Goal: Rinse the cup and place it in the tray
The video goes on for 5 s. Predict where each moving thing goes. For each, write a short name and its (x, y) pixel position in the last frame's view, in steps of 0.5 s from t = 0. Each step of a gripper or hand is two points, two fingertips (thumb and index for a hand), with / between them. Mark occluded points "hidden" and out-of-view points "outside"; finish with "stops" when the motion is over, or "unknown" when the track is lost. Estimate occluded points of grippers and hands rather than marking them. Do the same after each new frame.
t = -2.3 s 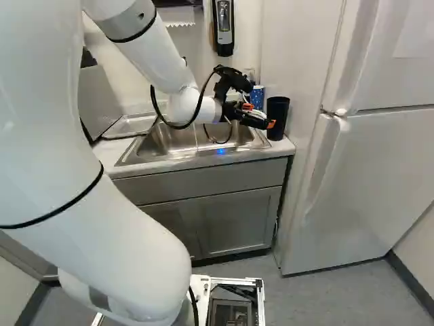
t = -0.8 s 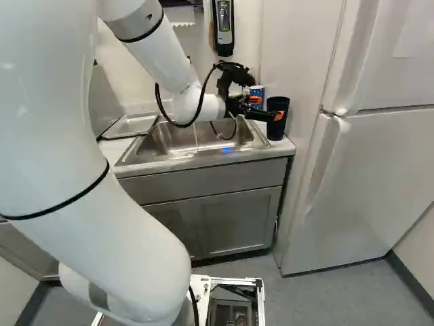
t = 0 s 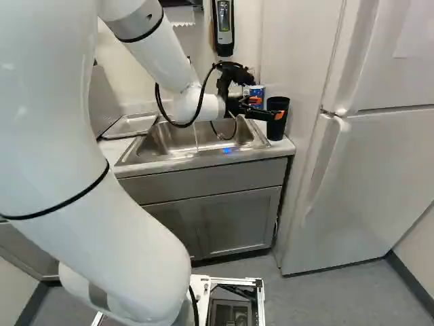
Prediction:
black plastic cup: (277, 118) (277, 118) (277, 118) (277, 118) (277, 118) (277, 118) (277, 118) (278, 119) (280, 114) (278, 105) (273, 97)
black gripper with orange tips: (283, 114)/(261, 100) (289, 111)/(266, 105) (288, 115)/(267, 109) (288, 120)/(269, 114) (290, 120)/(270, 113) (292, 118)/(271, 111) (292, 118)/(272, 111) (292, 117)/(275, 112) (292, 112)/(277, 108) (290, 104)/(275, 100) (285, 95)/(270, 92)

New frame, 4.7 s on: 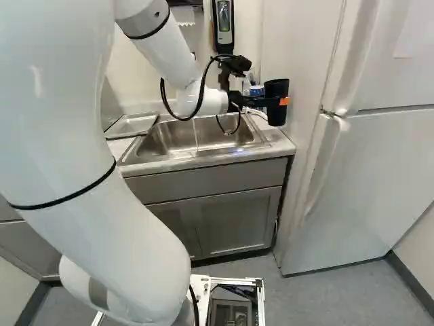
black plastic cup: (277, 101) (270, 94) (262, 88) (256, 88) (249, 88) (242, 91) (235, 94) (233, 95) (230, 97) (229, 102) (229, 103)
black gripper with orange tips: (289, 101)/(273, 97) (282, 92)/(266, 90) (275, 85)/(258, 84) (267, 84)/(251, 84) (260, 84)/(244, 85) (252, 87)/(236, 88) (244, 92)/(228, 91) (242, 93)/(226, 92) (240, 94)/(223, 93) (239, 97)/(222, 96) (239, 98)/(221, 97)

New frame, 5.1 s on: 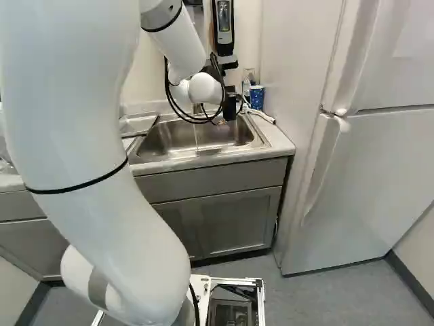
black plastic cup: (229, 103) (225, 106) (220, 113) (216, 120) (209, 123) (202, 123) (198, 123) (194, 122) stops
black gripper with orange tips: (239, 98)/(221, 97) (235, 101)/(218, 101) (231, 108)/(213, 108) (226, 115)/(208, 115) (219, 118)/(202, 118) (212, 118)/(194, 118) (208, 118)/(190, 119) (204, 118)/(186, 118) stops

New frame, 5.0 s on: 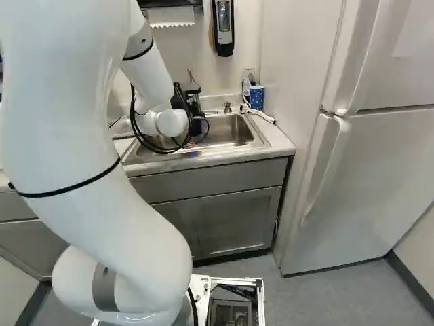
human hand: outside outside outside (428, 209)/(429, 198) outside outside outside outside outside (433, 223)/(432, 209) outside

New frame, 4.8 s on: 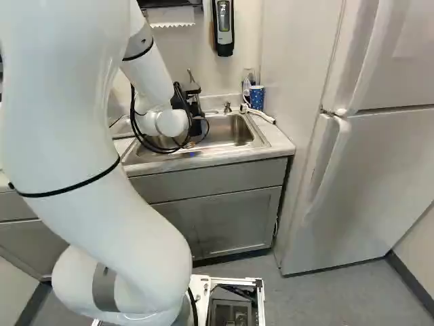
black plastic cup: (194, 120) (194, 120) (194, 120) (193, 120) (187, 120) (175, 120) (167, 116) (161, 110) (152, 105) stops
black gripper with orange tips: (203, 115)/(186, 116) (203, 115)/(186, 116) (203, 115)/(186, 116) (202, 116)/(185, 116) (196, 116)/(179, 117) (185, 115)/(168, 117) (177, 111)/(160, 113) (171, 106)/(153, 108) (163, 100)/(145, 102) (161, 100)/(143, 100) (161, 102)/(143, 99)

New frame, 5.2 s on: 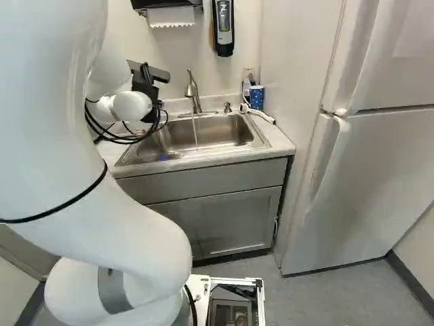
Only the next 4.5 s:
black gripper with orange tips: (161, 103)/(142, 98) (158, 106)/(144, 95) (155, 108)/(145, 93) (152, 109)/(146, 92) (150, 109)/(146, 91) (147, 109)/(147, 90) stops

